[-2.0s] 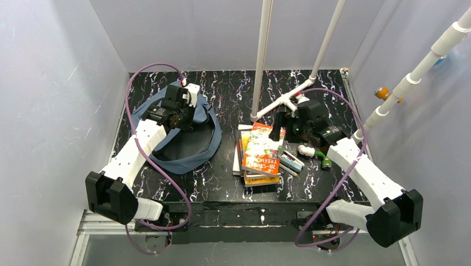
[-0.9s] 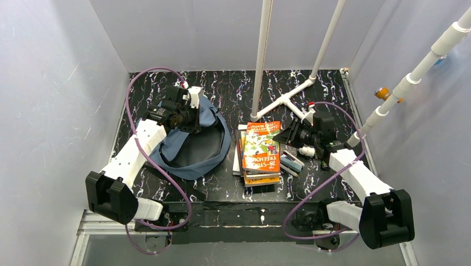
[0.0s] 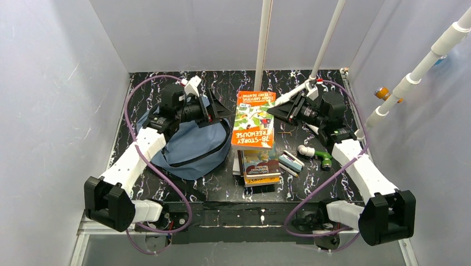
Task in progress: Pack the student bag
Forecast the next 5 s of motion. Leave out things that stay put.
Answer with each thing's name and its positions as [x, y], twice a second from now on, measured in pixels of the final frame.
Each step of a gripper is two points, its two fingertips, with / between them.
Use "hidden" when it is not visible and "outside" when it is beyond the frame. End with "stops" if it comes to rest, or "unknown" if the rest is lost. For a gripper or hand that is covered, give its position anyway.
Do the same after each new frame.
red-orange 78-Storey Treehouse book: [254, 119] [243, 108] [233, 96] [223, 85] [220, 85] [238, 103] [243, 115] [239, 122] [235, 129] [227, 135] [217, 136]
robot's left gripper: [219, 119]/[231, 115] [233, 112]/[237, 107] [238, 112]/[239, 110] [225, 98]/[225, 96] [213, 86]/[213, 84] [212, 89]/[212, 87] [186, 130]/[204, 127] [199, 145]/[211, 153] [203, 147]/[210, 152] [196, 130]/[196, 130] [197, 107]/[197, 107]
robot's right gripper: [268, 110]/[270, 113] [264, 103]/[264, 106] [260, 103]/[260, 106] [243, 104]/[245, 114] [238, 95]/[237, 105] [229, 98]/[229, 101] [250, 120]/[253, 123] [255, 132]/[259, 133] [254, 134]/[259, 135] [242, 140]/[246, 141] [233, 144]/[237, 146]

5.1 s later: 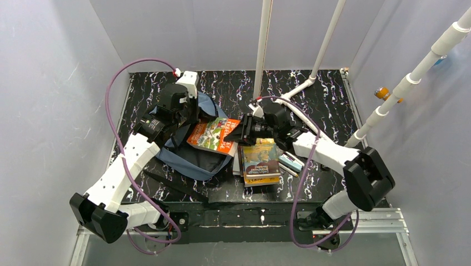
red-orange 78-Storey Treehouse book: [215, 136] [197, 135] [192, 131] [188, 130] [188, 131] [186, 132] [185, 133] [184, 132] hidden hidden hidden
robot's left gripper: [198, 108]/[198, 108] [204, 113]/[204, 113] [203, 115]/[203, 115] [203, 118]/[203, 118] [200, 118]/[200, 118] [190, 119]/[190, 119] [190, 122]/[190, 122] [197, 128]/[198, 128] [230, 144]/[236, 146] [250, 162]/[253, 163] [251, 162]/[252, 163]
robot's right gripper: [224, 140]/[227, 142] [195, 140]/[198, 142] [193, 136]/[196, 138] [192, 137]/[202, 140] [187, 133]/[196, 136] [198, 139]/[214, 138] [241, 143]/[261, 136] [277, 166]/[297, 169] [272, 168]/[288, 171] [270, 169]/[284, 172] [270, 167]/[282, 172]

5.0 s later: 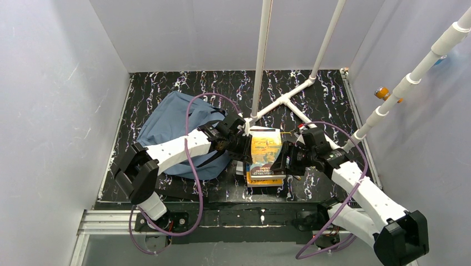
yellow, teal and maroon paperback: [267, 154] [270, 154] [273, 149] [275, 140] [275, 142] [270, 143] [252, 144] [224, 158] [217, 155] [212, 152] [201, 144]
robot's left gripper: [251, 162]/[252, 163] [256, 162]/[257, 163] [257, 163]/[259, 164] [220, 134]/[239, 145] [212, 140]/[221, 147] [208, 132]/[209, 133] [204, 127]/[204, 127] [202, 125]/[202, 125] [196, 127]/[196, 127] stops
robot's right gripper: [270, 168]/[282, 172] [269, 159]/[276, 167] [277, 157]/[279, 160] [279, 147]/[283, 148] [279, 150]/[283, 151] [276, 151]/[280, 152] [260, 147]/[263, 147] [232, 159]/[234, 160] [229, 153]/[232, 154] [210, 151]/[212, 153] [209, 143]/[212, 145]

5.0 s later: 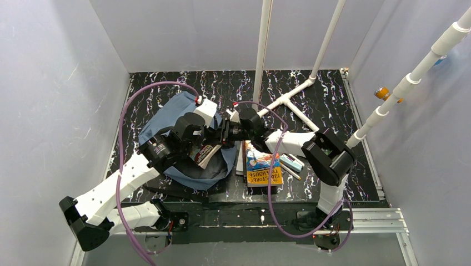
yellow, teal and maroon paperback: [201, 144] [200, 143] [192, 139] [188, 138] hidden hidden hidden hidden hidden hidden hidden
amber and blue 130-Storey Treehouse book: [263, 162] [263, 162] [263, 162] [263, 162] [263, 162] [263, 162] [263, 162] [263, 162] [264, 160] [266, 155] [267, 151]
robot's left gripper: [198, 128]/[198, 128] [198, 130]/[198, 130] [200, 130]/[200, 130] [201, 130]/[201, 130] [199, 129]/[199, 129] [204, 133]/[204, 133] [210, 137]/[210, 137] stops
robot's right gripper: [205, 143]/[208, 145] [205, 142]/[208, 144] [203, 143]/[213, 147] [197, 138]/[198, 139] [203, 136]/[212, 137] [246, 142]/[264, 137] [274, 167]/[291, 172] [268, 179]/[279, 188] [267, 176]/[273, 184] [270, 178]/[272, 180] [276, 160]/[279, 161]

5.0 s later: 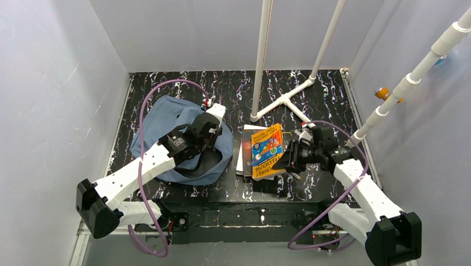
amber and blue 130-Storey Treehouse book: [268, 151] [254, 145] [222, 148] [215, 157] [205, 155] [195, 149] [190, 144] [188, 141] [186, 140] hidden hidden
robot's left gripper: [212, 138]/[212, 138] [204, 132]/[204, 132] [197, 128]/[197, 128] [194, 127]/[194, 127] [194, 128]/[194, 128] [194, 130]/[194, 130] [196, 131]/[196, 131] stops
robot's right gripper: [273, 167]/[276, 169] [262, 162]/[265, 163] [234, 162]/[235, 162] [230, 170]/[232, 171] [214, 162]/[216, 164] [201, 152]/[203, 153] [203, 151]/[210, 155] [201, 145]/[204, 147] [195, 148]/[197, 148] [198, 145]/[203, 146] [225, 140]/[238, 135]

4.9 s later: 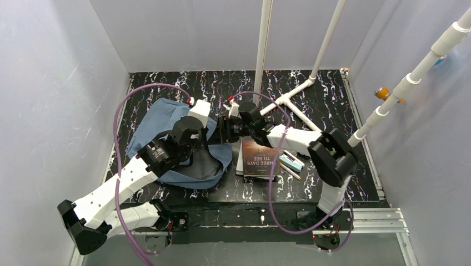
dark brown Three Days to See book: [261, 153] [261, 153] [261, 153] [261, 153] [261, 153] [261, 153] [264, 146] [252, 148] [238, 154] [221, 157] [209, 156]
robot's left gripper: [198, 129]/[198, 129] [201, 130]/[201, 130] [205, 132]/[205, 132] [205, 132]/[205, 132] [207, 133]/[207, 133] [207, 134]/[207, 134] [207, 134]/[207, 134] [206, 132]/[206, 132] [202, 130]/[202, 130] [199, 129]/[199, 129] [195, 129]/[195, 129]
robot's right gripper: [208, 142]/[217, 141] [258, 146]/[276, 144] [275, 166]/[289, 174] [271, 171]/[279, 178] [272, 171]/[277, 176] [275, 171]/[277, 173] [281, 155]/[283, 155] [266, 156]/[267, 156] [257, 159]/[257, 159] [238, 159]/[239, 160] [228, 153]/[228, 155]

